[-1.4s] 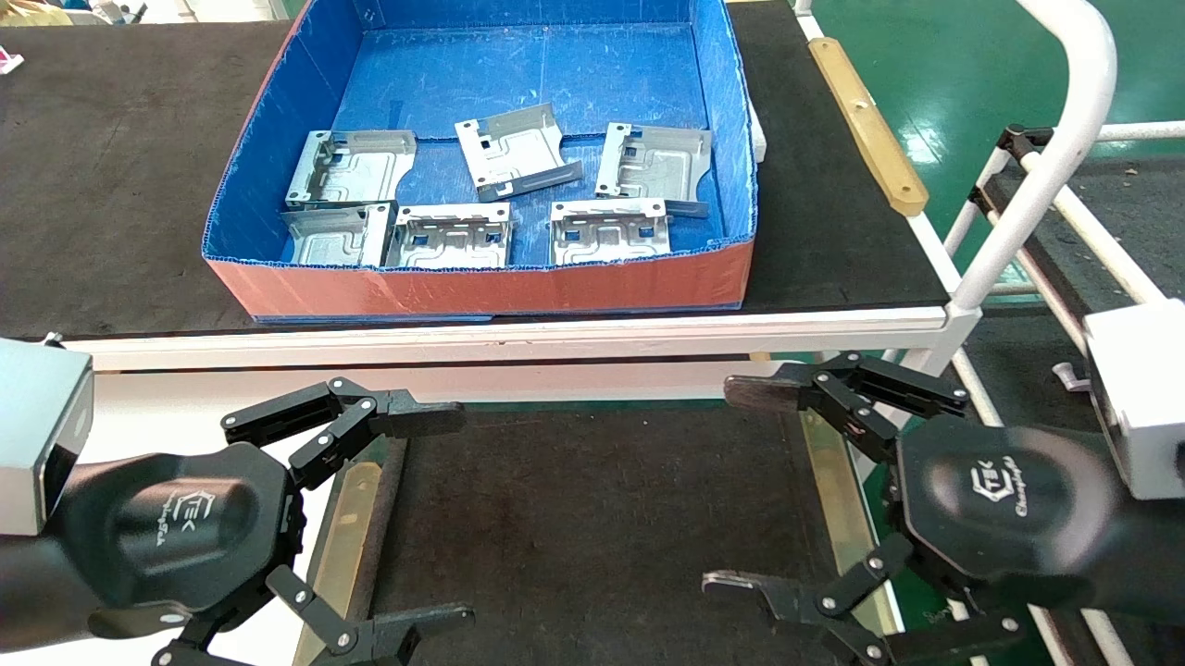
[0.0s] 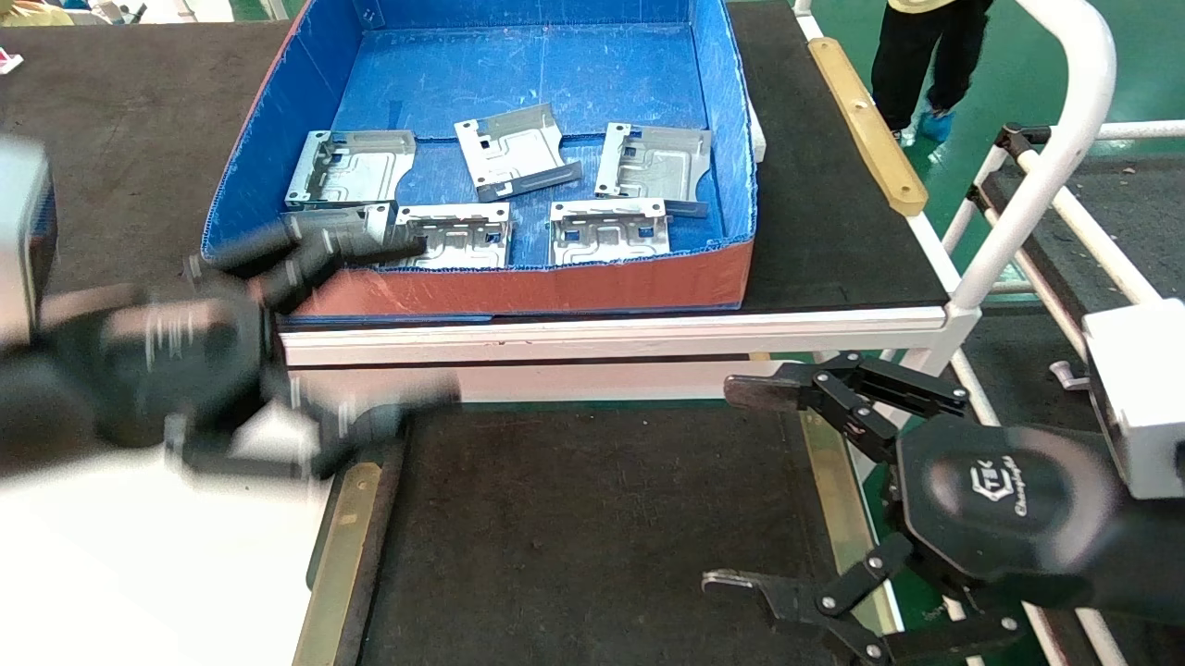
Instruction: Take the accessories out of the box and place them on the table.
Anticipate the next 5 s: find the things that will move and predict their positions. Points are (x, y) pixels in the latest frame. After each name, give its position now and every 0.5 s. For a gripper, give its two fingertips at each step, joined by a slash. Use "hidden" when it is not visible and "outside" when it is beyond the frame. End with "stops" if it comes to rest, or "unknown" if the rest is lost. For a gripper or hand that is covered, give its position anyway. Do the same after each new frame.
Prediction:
robot's left gripper: (443, 375)/(414, 259) (453, 184)/(400, 125) (478, 167)/(422, 118) (476, 155)/(418, 113) (487, 153)/(426, 123) (500, 151)/(440, 124) (493, 150)/(443, 127) (482, 145)/(456, 133) (470, 130)/(459, 124) (490, 110)/(479, 102) (491, 106)/(480, 99)
robot's right gripper: (792, 562)/(789, 403) (792, 562)/(789, 403) (792, 562)/(789, 403) (792, 562)/(789, 403) (792, 562)/(789, 403) (792, 561)/(789, 403) (787, 554)/(784, 407) (770, 525)/(770, 424) (758, 489)/(758, 452) (756, 474)/(757, 466) (756, 474)/(757, 466)

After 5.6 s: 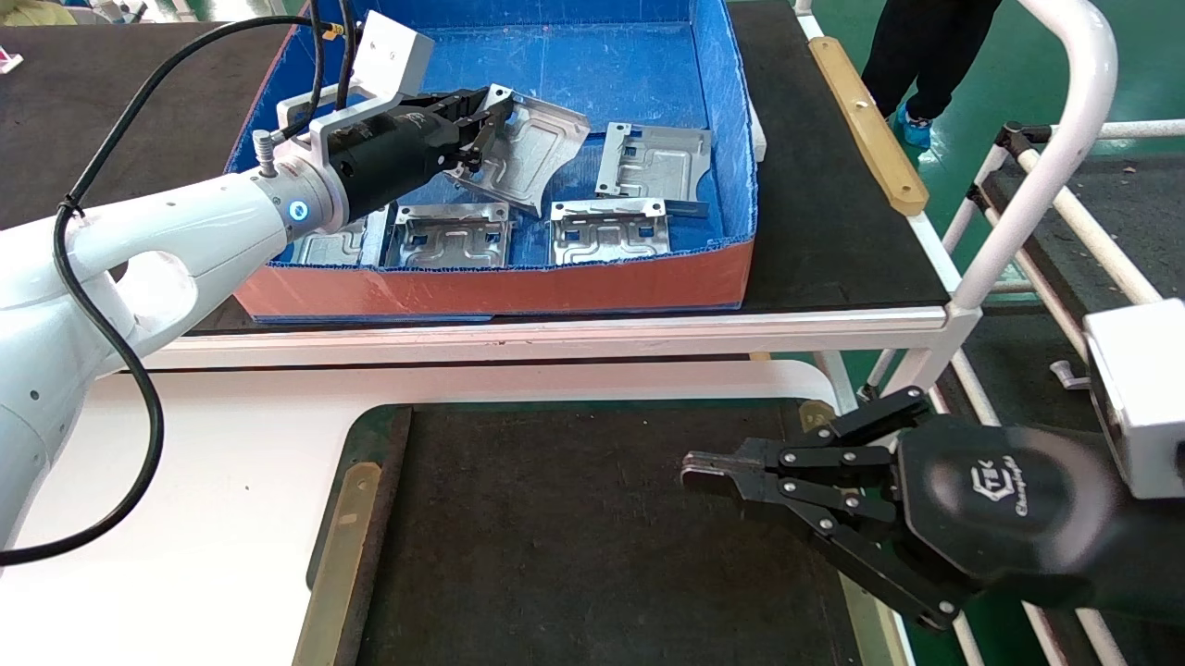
stamped metal bracket: (522, 148) (522, 148) (524, 113) (528, 34) (527, 27) (527, 120) (560, 280) (601, 452) (655, 555) (698, 542) (719, 552)
robot's left gripper: (491, 106)/(481, 99) (492, 104)/(481, 97) (493, 68)/(481, 61) outside outside outside (532, 249)/(526, 228) (593, 428)/(590, 404) (672, 480)/(670, 460) (709, 485)/(707, 469) (728, 519)/(726, 502)
robot's right gripper: (756, 473)/(757, 466) (756, 473)/(757, 466) (757, 473)/(757, 466) (757, 473)/(757, 466) (757, 481)/(758, 458) (764, 511)/(765, 433) (782, 546)/(781, 410) (792, 560)/(789, 403) stops

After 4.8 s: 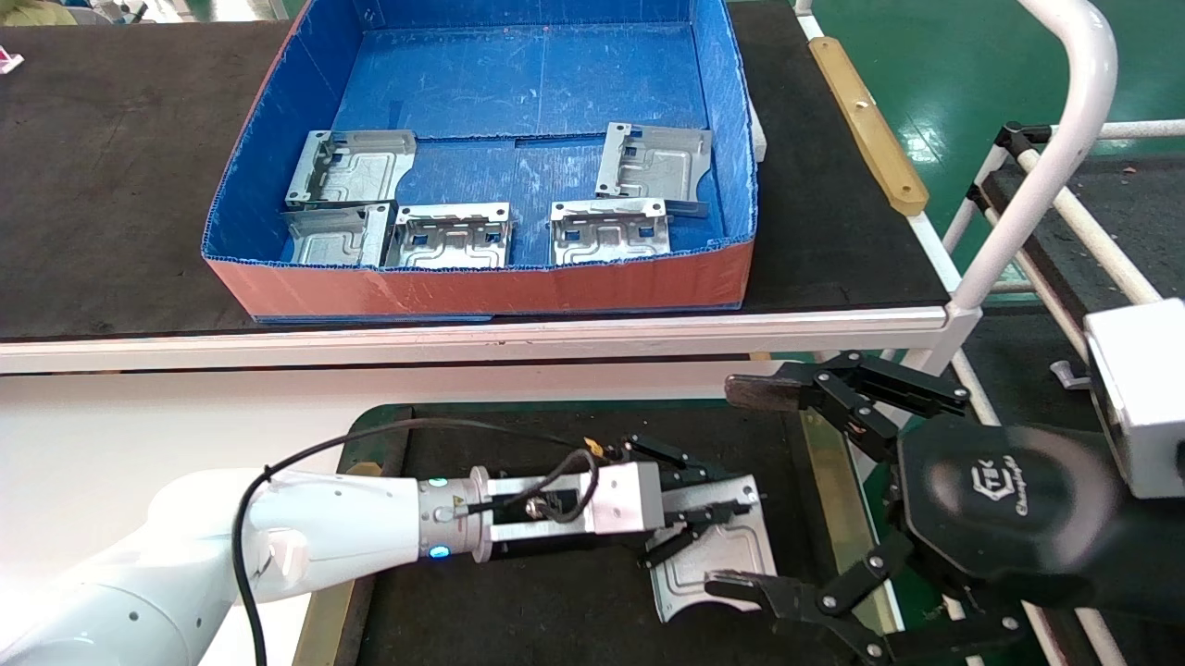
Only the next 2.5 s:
stamped metal bracket: (711, 548) (730, 559) (750, 570) (765, 575) stops
robot's left gripper: (721, 505)/(719, 488) (737, 521)/(736, 504) (760, 523)/(759, 506) (761, 527)/(759, 503) (756, 540)/(751, 485) (724, 526)/(704, 437)

